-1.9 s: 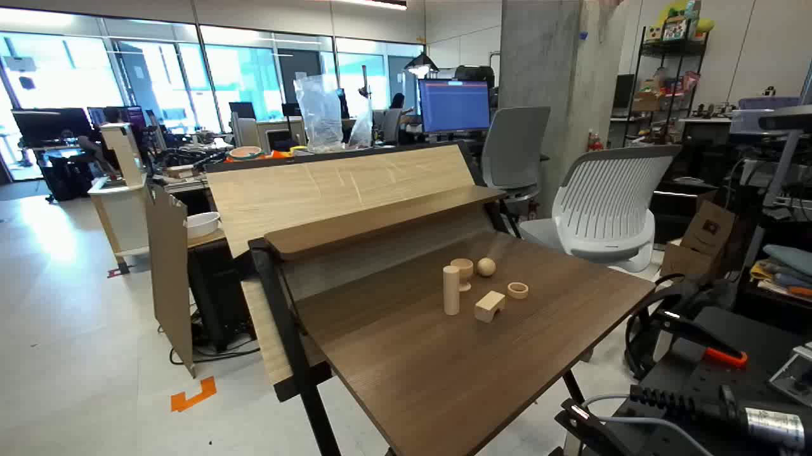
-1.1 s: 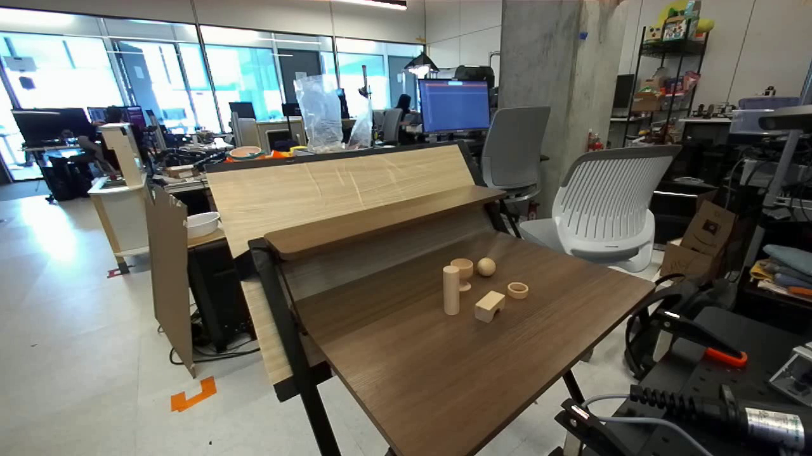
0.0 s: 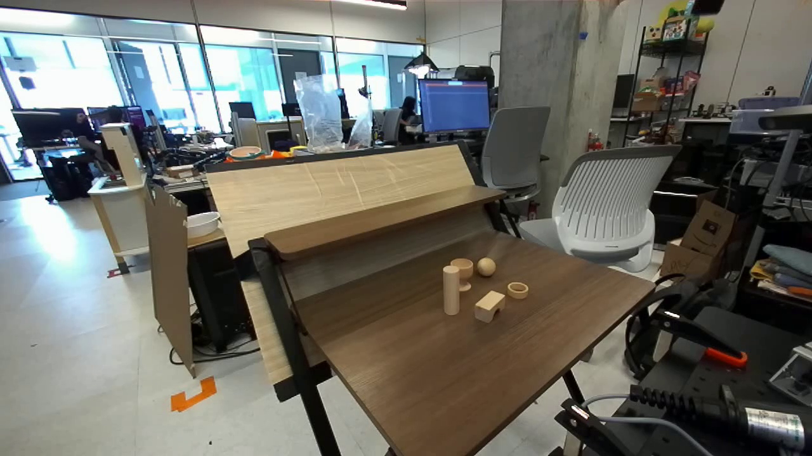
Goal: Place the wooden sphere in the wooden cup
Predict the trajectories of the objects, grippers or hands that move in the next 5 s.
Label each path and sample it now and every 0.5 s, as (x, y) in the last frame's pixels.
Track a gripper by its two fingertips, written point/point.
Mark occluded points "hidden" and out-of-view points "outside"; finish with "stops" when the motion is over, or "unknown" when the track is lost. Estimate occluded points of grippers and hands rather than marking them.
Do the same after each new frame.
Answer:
gripper: (702, 15)/outside (628, 117)/(575, 109) (602, 177)/(556, 183) (588, 184)/(546, 193) (587, 182)/(545, 191) (584, 189)/(540, 196) (564, 200)/(520, 203) (544, 212)/(501, 212) (523, 226)/(483, 223) (516, 238)/(477, 233) (513, 249)/(475, 244)

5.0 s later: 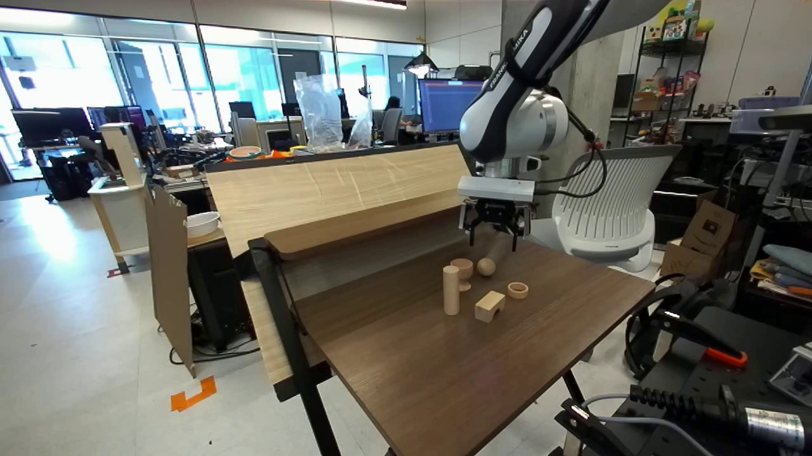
wooden sphere: (486, 267) (486, 267) (486, 267) (485, 267) (476, 259) (464, 248) (456, 240) (459, 239) (467, 245) stops
gripper: (513, 249)/(475, 244) (507, 259)/(469, 255) (504, 262)/(467, 258) (499, 270)/(471, 268) (489, 267)/(471, 265) (472, 253)/(454, 251) (465, 245)/(447, 243) (468, 246)/(450, 244) (479, 251)/(460, 251) stops

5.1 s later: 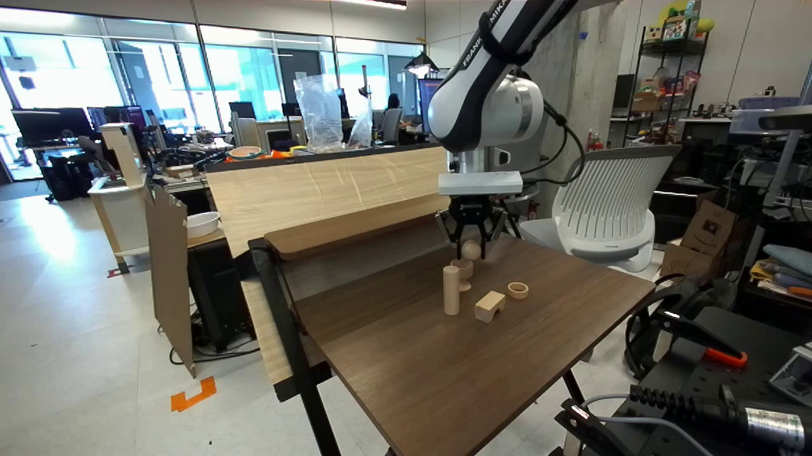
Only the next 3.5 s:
gripper: (482, 256)/(461, 257) (481, 255)/(461, 256) (481, 255)/(460, 255) (479, 254)/(459, 255) (476, 256)/(456, 257) (477, 254)/(447, 255) (480, 248)/(440, 250) (484, 224)/(445, 228)

